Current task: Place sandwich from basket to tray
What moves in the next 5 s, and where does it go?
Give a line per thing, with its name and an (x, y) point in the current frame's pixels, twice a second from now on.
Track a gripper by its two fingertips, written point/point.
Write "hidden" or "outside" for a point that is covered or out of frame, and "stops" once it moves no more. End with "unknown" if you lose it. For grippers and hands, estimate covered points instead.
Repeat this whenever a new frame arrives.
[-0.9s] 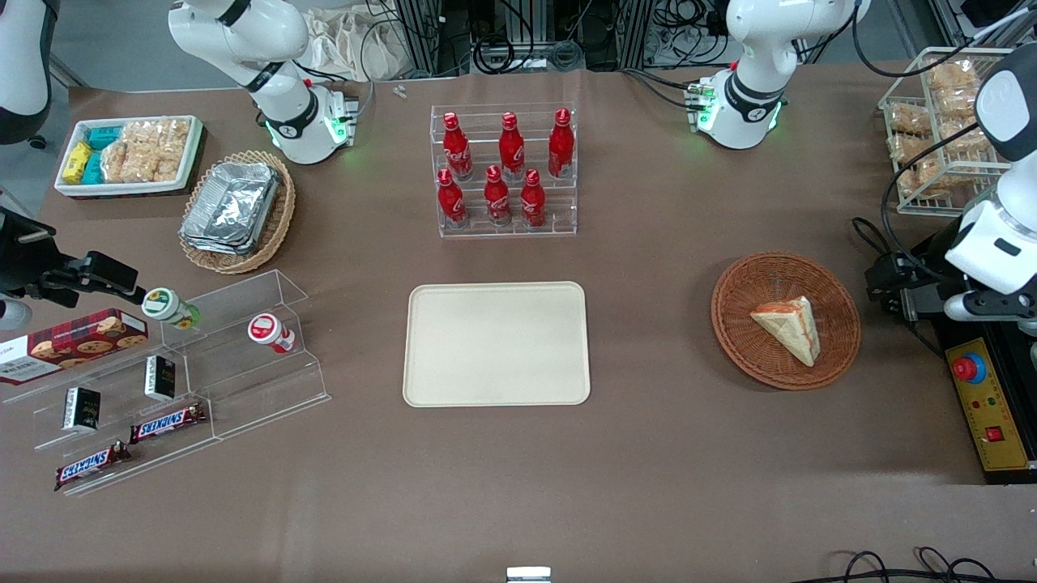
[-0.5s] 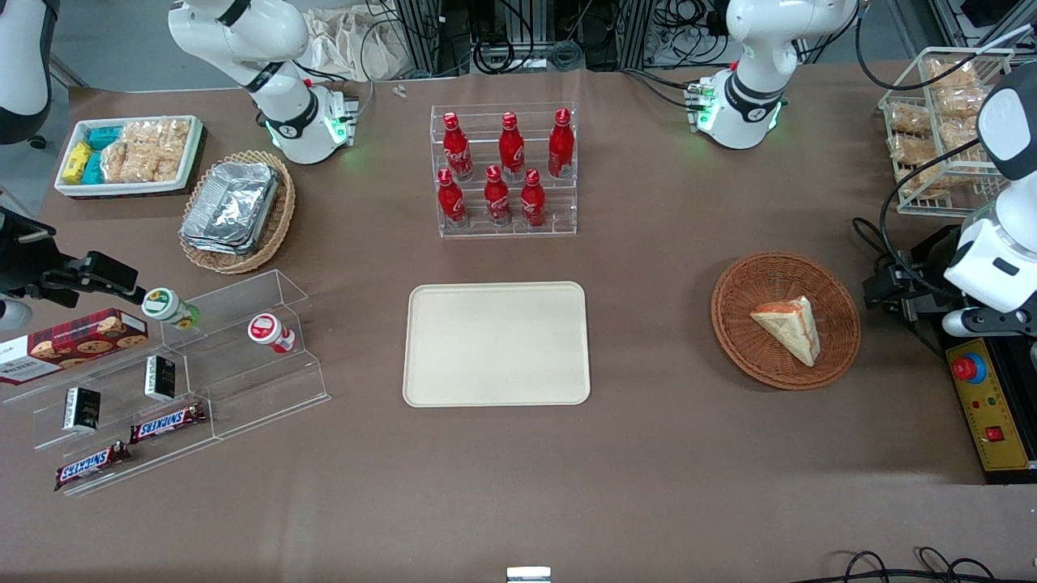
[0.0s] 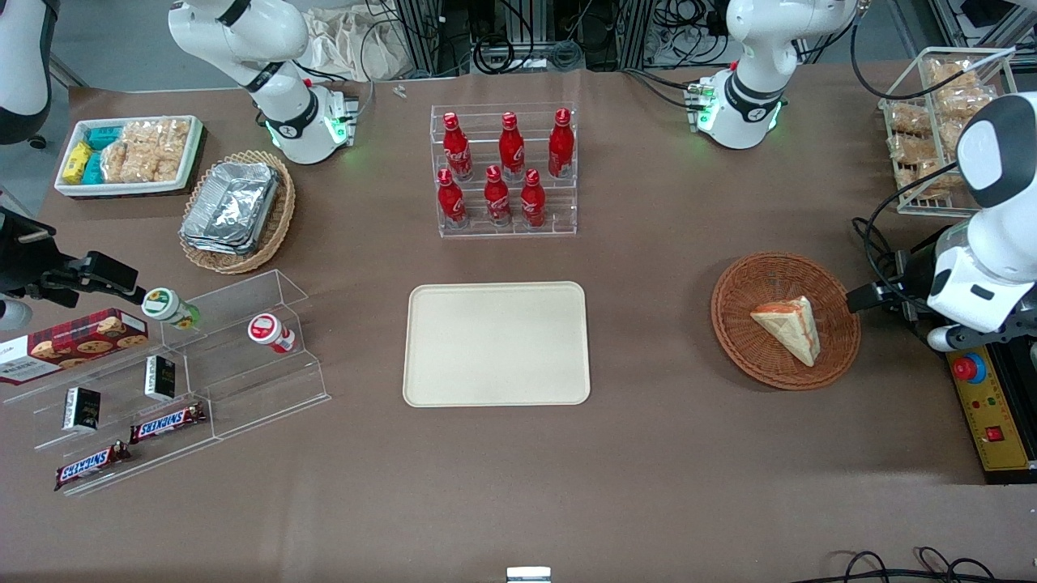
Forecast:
triangular sandwich: (789, 327) (789, 327) (789, 327) (789, 327) (804, 325) (824, 321) (815, 316) (710, 317) (635, 324) hidden hidden
gripper: (851, 310)/(904, 296) (819, 328)/(856, 300) (792, 330)/(824, 303) (783, 337)/(808, 310) (792, 344)/(801, 331) (822, 335)/(828, 327) (830, 315)/(838, 307) (710, 301)/(720, 295) (580, 323)/(591, 321) (566, 335)/(575, 334) (563, 339)/(572, 338)

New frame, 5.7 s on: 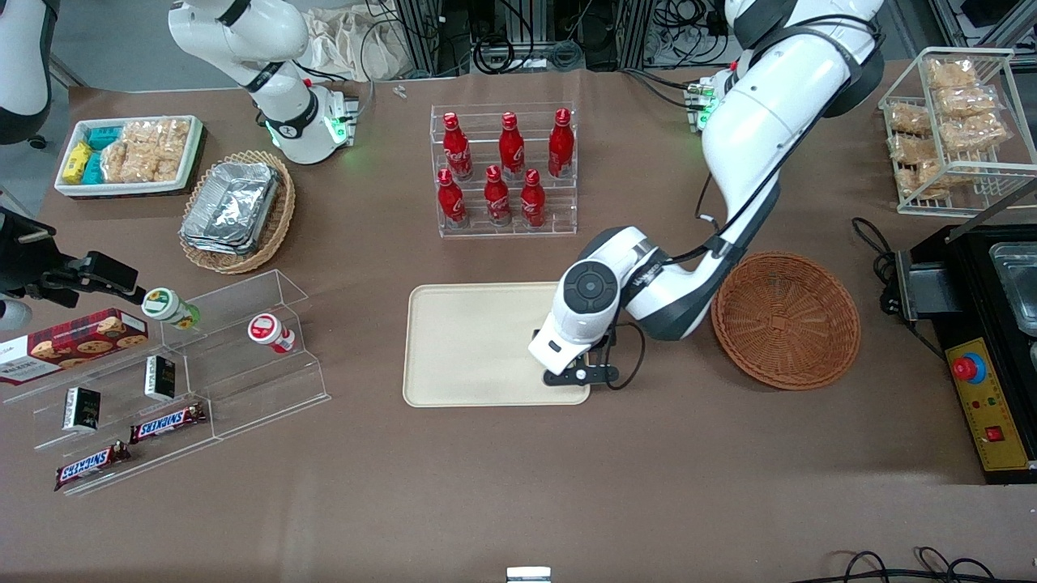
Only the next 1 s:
gripper: (550, 352)/(594, 348) (611, 364)/(662, 353) (733, 346)/(789, 329)

